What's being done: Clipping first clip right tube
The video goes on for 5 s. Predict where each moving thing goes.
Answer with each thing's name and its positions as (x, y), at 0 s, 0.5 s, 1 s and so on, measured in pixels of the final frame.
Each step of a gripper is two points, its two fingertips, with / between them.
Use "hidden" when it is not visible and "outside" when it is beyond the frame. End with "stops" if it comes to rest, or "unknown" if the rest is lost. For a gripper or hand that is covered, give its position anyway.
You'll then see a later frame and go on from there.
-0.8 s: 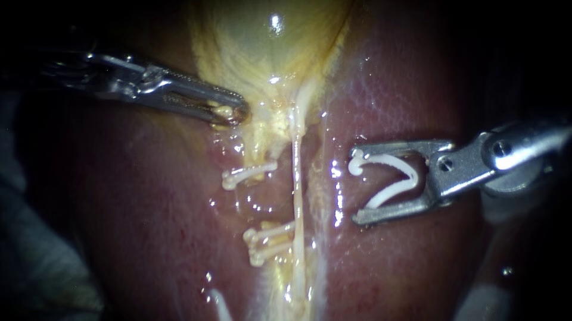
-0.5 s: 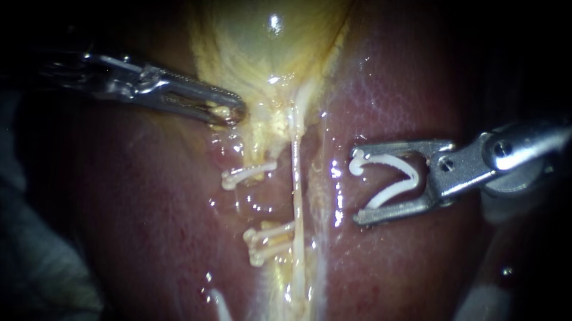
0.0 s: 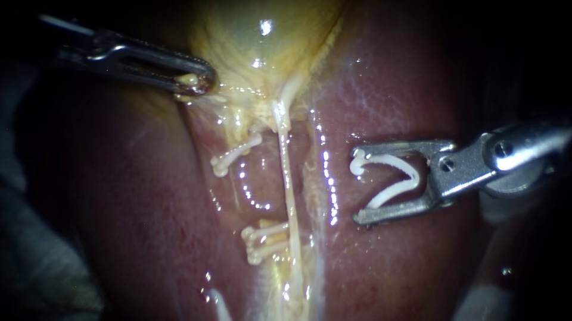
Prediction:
white surgical clip: (387, 179) (388, 179) (367, 190) (347, 200) (335, 201) (325, 199) (304, 207) (288, 228) (283, 239) (281, 241) (278, 239)
thin pale tube: (290, 194) (284, 192) (284, 192) (284, 192) (284, 192) (284, 192) (284, 192) (280, 193) (278, 195) stops
left gripper: (214, 74)/(206, 91) (203, 65)/(195, 84) stops
right gripper: (353, 151)/(355, 218) (354, 151)/(356, 218) (335, 165)/(336, 227) (315, 180)/(317, 235) (304, 183)/(306, 233) (296, 181)/(298, 227) (276, 191)/(277, 234) (257, 211)/(262, 257) (251, 224)/(260, 269) (248, 228)/(256, 268) (244, 233)/(249, 261)

